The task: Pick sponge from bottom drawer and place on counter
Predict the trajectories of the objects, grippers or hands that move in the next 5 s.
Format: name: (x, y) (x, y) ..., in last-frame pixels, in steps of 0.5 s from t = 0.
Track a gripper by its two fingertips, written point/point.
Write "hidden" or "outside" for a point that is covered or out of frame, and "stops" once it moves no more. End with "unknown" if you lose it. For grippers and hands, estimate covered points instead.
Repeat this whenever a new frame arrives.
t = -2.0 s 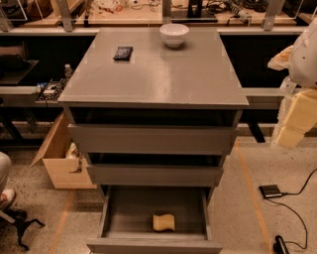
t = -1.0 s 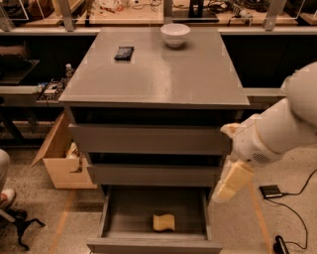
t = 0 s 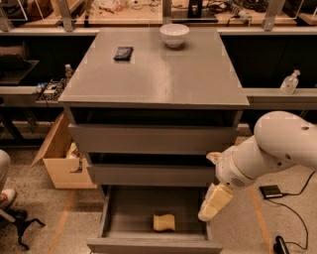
robot gripper: (203, 219)/(207, 156) (198, 223)/(203, 166) (194, 227)/(201, 177) (191, 231)/(199, 184) (188, 235)/(197, 191) (186, 239)/(194, 197) (184, 240)/(191, 199) (180, 239)/(188, 200) (174, 237)/(186, 200) (172, 236)/(184, 200) (169, 234)/(181, 198)

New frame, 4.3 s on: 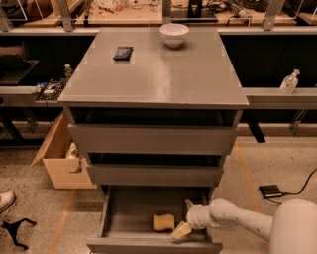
yellow sponge: (164, 223) (164, 223) (164, 223) (164, 223) (164, 223) (164, 223) (165, 221) (166, 219) (169, 217) stops
robot gripper: (173, 237)/(185, 201) (170, 235)/(182, 199) (168, 234)/(179, 198) (165, 234)/(177, 198) (163, 233)/(174, 198) (161, 235)/(171, 202) (161, 231)/(169, 207) (163, 228)/(168, 210) (166, 226)/(171, 208) stops

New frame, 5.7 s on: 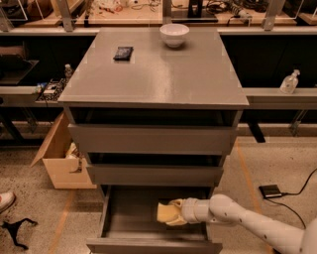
yellow sponge: (169, 213) (166, 209) (162, 208) (156, 208) (151, 208) (145, 207) (143, 195) (143, 174) (146, 142) (148, 120) (148, 118)
robot gripper: (167, 223)/(169, 203) (164, 219)/(165, 197) (160, 219)/(160, 195) (156, 220)/(154, 194) (152, 221)/(148, 192) (148, 220)/(143, 190) (147, 208)/(140, 178) (147, 186)/(141, 156) (149, 155)/(143, 125) (151, 133)/(146, 103) (150, 131)/(147, 100)

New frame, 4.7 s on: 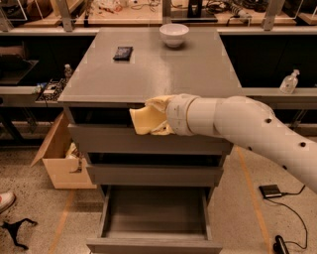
yellow sponge: (148, 120) (149, 111) (153, 93) (157, 78) (159, 71) (161, 68) (163, 66) (162, 67) (165, 80) stops
robot gripper: (151, 133)/(146, 103) (151, 125)/(148, 94) (154, 107)/(152, 75) (158, 91)/(155, 60) (160, 83)/(158, 56) (163, 80)/(159, 54) (166, 76)/(161, 52) (165, 77)/(158, 45) (170, 87)/(157, 33) (177, 89)/(165, 32) (192, 87)/(190, 28)

